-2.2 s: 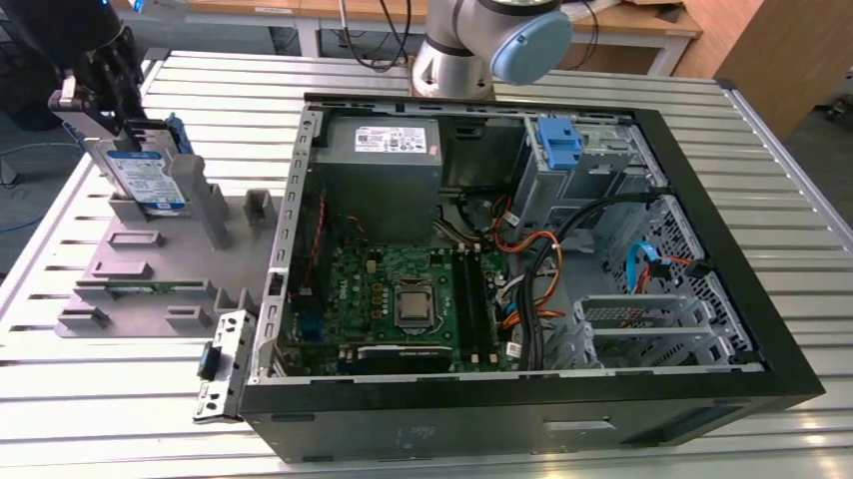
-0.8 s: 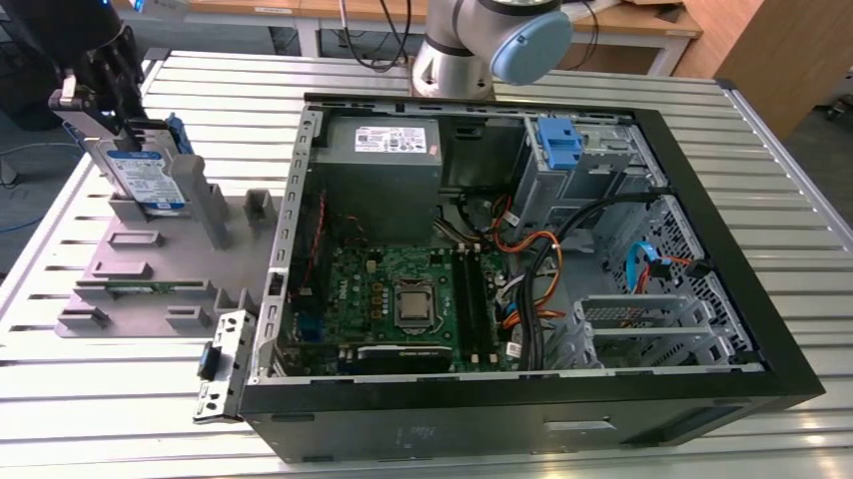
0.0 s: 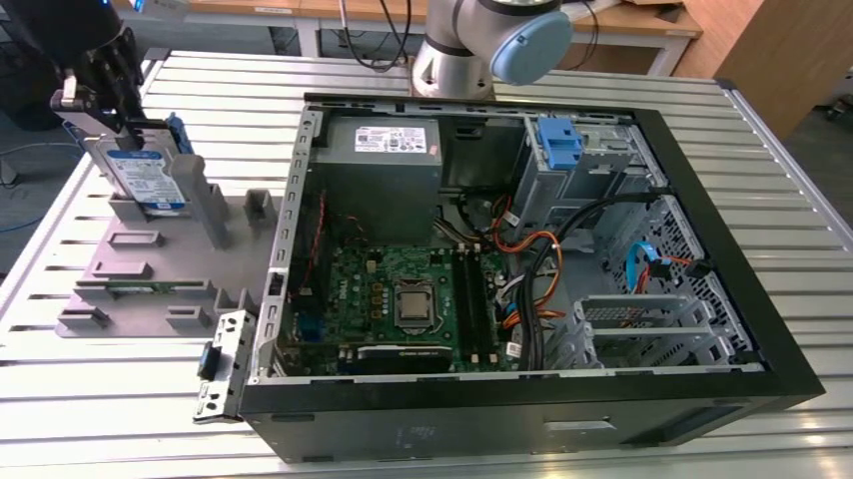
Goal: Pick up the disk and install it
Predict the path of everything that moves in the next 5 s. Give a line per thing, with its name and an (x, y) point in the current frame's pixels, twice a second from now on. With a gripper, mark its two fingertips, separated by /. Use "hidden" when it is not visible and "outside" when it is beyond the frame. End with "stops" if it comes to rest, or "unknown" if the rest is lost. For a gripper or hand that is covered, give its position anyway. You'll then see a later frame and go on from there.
hard disk in blue caddy: (141, 169) (142, 169) (142, 168) (143, 168) (142, 168) (141, 168) (141, 168) (141, 168) (139, 162) (135, 154) (130, 145)
gripper: (146, 140)/(138, 161) (146, 143)/(139, 159) (146, 143)/(140, 159) (146, 143)/(140, 159) (146, 143)/(140, 159) (147, 143)/(140, 159) (147, 143)/(140, 159) (147, 143)/(140, 159) (145, 139)/(137, 155) (140, 131)/(133, 147) (135, 121)/(127, 137)

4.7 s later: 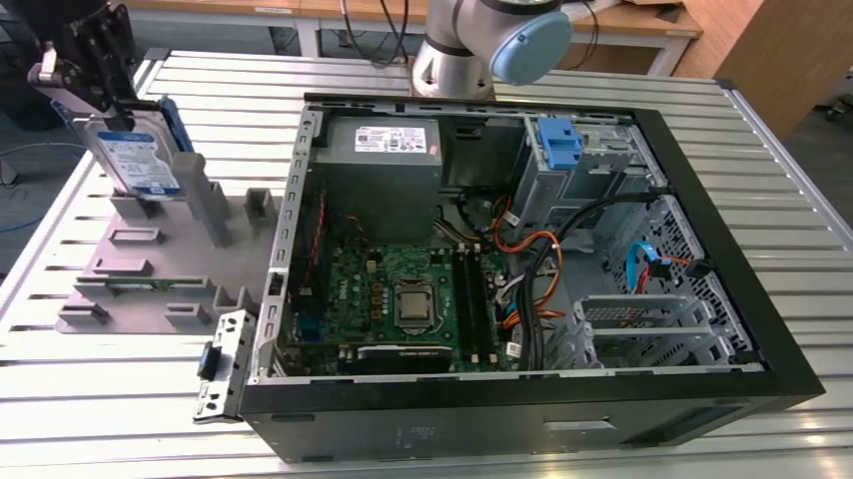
hard disk in blue caddy: (133, 150) (128, 141) (124, 136) (123, 134) (123, 134) (123, 134) (122, 133) (121, 132) (118, 127) (113, 118) (106, 105)
gripper: (138, 127)/(130, 143) (133, 117)/(124, 133) (128, 109)/(120, 125) (128, 108)/(119, 124) (128, 108)/(119, 124) (128, 108)/(119, 124) (126, 108)/(118, 124) (126, 108)/(118, 124) (123, 102)/(114, 118) (117, 91)/(108, 107) (110, 79)/(100, 95)

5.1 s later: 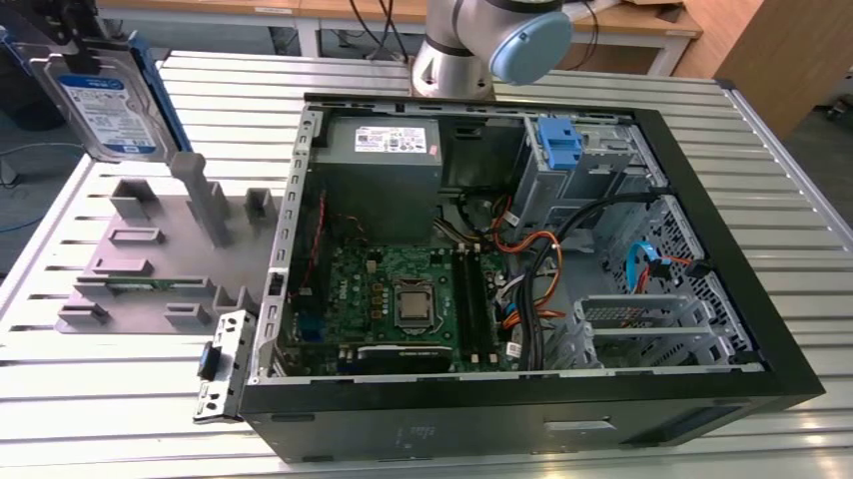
hard disk in blue caddy: (104, 102) (100, 94) (93, 82) (85, 69) (79, 58) (73, 48) (71, 41) (69, 39) (75, 39) (81, 39) (87, 39)
gripper: (109, 76)/(99, 92) (102, 64)/(91, 80) (96, 53)/(85, 69) (86, 35)/(74, 51) (79, 22)/(67, 38) (71, 8)/(58, 24) outside/(53, 15) outside/(53, 15) outside/(56, 15) outside/(67, 16) (87, 0)/(75, 16)

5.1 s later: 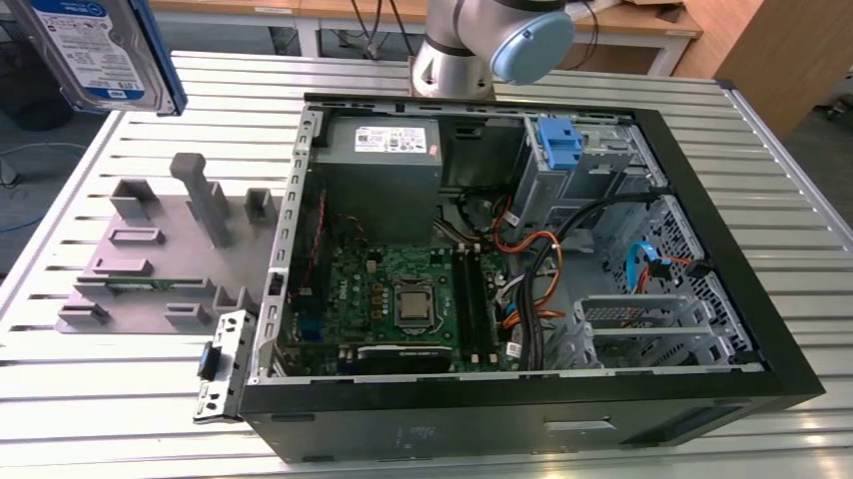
hard disk in blue caddy: (88, 39) (86, 34) (84, 29) (82, 24) (81, 21) (81, 21) (81, 21) (83, 21) (85, 21) (88, 21) (92, 21)
gripper: (87, 0)/(75, 16) outside/(71, 9) outside outside outside outside outside outside outside outside outside

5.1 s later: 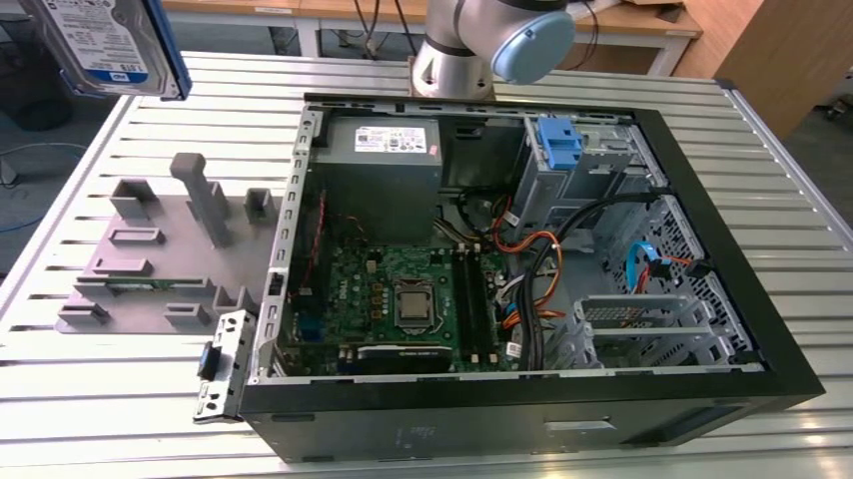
hard disk in blue caddy: (93, 21) (96, 21) (99, 21) (102, 21) (105, 21) (107, 21) (109, 21) (112, 21) stops

